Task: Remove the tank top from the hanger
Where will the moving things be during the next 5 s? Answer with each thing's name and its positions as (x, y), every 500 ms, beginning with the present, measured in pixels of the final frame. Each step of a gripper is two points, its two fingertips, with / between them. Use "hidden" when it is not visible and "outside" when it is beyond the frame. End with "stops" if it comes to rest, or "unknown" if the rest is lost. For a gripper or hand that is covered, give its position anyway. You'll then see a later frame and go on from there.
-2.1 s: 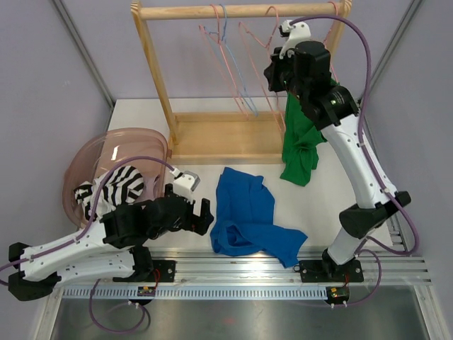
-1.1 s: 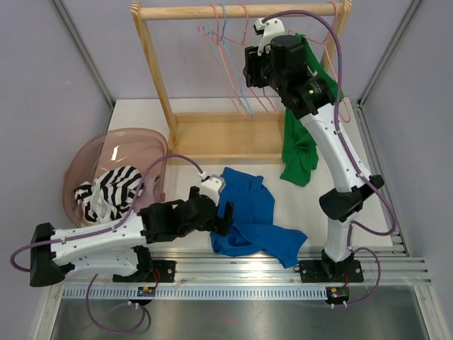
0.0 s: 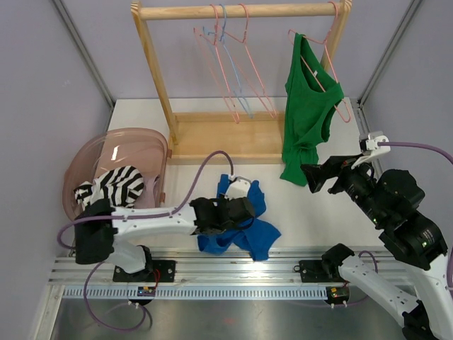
blue tank top: (240, 223) (173, 174) (130, 199) (125, 195) stops
green tank top: (309, 111) (309, 111) (309, 111) (309, 111) (309, 111) (308, 111) (301, 113) (301, 117) (300, 133) (290, 180) (282, 189)
pink wire hanger: (323, 67) (323, 67) (323, 67) (323, 67) (323, 67) (321, 68) (310, 69) (311, 74) (312, 101) (297, 174) (281, 190)
robot's left gripper: (232, 214)/(232, 214) (160, 158)/(160, 158) (106, 158)/(136, 150) (165, 185)/(188, 188) (177, 190)/(196, 197) (180, 191)/(199, 199) (181, 192)/(200, 200) (180, 191)/(200, 199) (176, 189)/(197, 195) (177, 180)/(199, 184) (208, 183)/(231, 193)
robot's right gripper: (302, 164)/(329, 157) (303, 170)/(329, 163) (311, 164)/(339, 158) (302, 133)/(333, 131) (317, 67)/(348, 67) (311, 67)/(329, 65) (313, 66)/(313, 66) (317, 60)/(317, 60) (316, 103)/(316, 103) (297, 175)/(297, 175) (282, 191)/(282, 191)

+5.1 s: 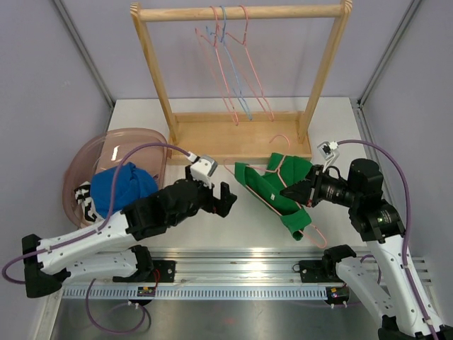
green tank top: (280, 191) (280, 198) (273, 202) (249, 209) (256, 219) (257, 223) stops
pink wire hanger: (278, 192) (280, 200) (278, 204) (272, 205) (278, 177) (313, 147) (326, 120) (304, 86) (286, 64) (284, 69) (282, 69)
robot's left gripper: (213, 184)/(236, 195) (226, 179)/(243, 186) (213, 177)/(214, 177) (187, 175)/(187, 175) (227, 205)/(227, 205) (234, 228)/(234, 228) (203, 211)/(224, 219) (173, 203)/(197, 211) (172, 205)/(195, 214) (172, 205)/(196, 214) (202, 204)/(225, 214)
robot's right gripper: (281, 192)/(281, 192) (282, 201)/(282, 201) (284, 207)/(284, 207) (282, 211)/(282, 211) (285, 187)/(285, 187) (338, 164)/(338, 164) (323, 136)/(323, 136) (305, 88)/(305, 88) (286, 57)/(286, 57) (277, 60)/(291, 60) (302, 96)/(331, 94)

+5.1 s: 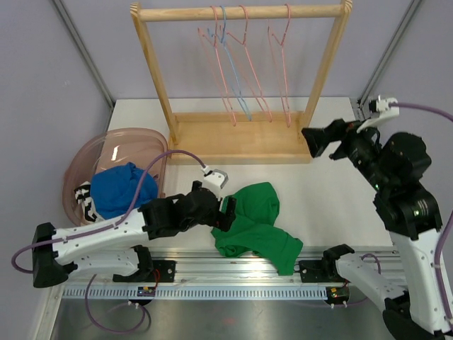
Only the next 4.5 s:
green tank top: (256, 227) (257, 227) (256, 227) (238, 213) (195, 183) (144, 177) (134, 178) stops
robot's left gripper: (212, 205)/(235, 216) (238, 215)/(259, 229) (255, 234)/(255, 234) (236, 212)/(237, 212) (169, 167)/(170, 167) (112, 159)/(113, 159) (111, 160)/(138, 150) (98, 179)/(128, 169) (97, 203)/(128, 197) (98, 204)/(129, 199)
robot's right gripper: (304, 128)/(331, 124) (296, 185)/(316, 174) (298, 192)/(317, 180) (300, 196)/(319, 184) (304, 198)/(324, 185) (303, 199)/(323, 186) (305, 196)/(326, 186) (323, 186)/(350, 183) (334, 185)/(364, 184) (331, 186)/(361, 185)

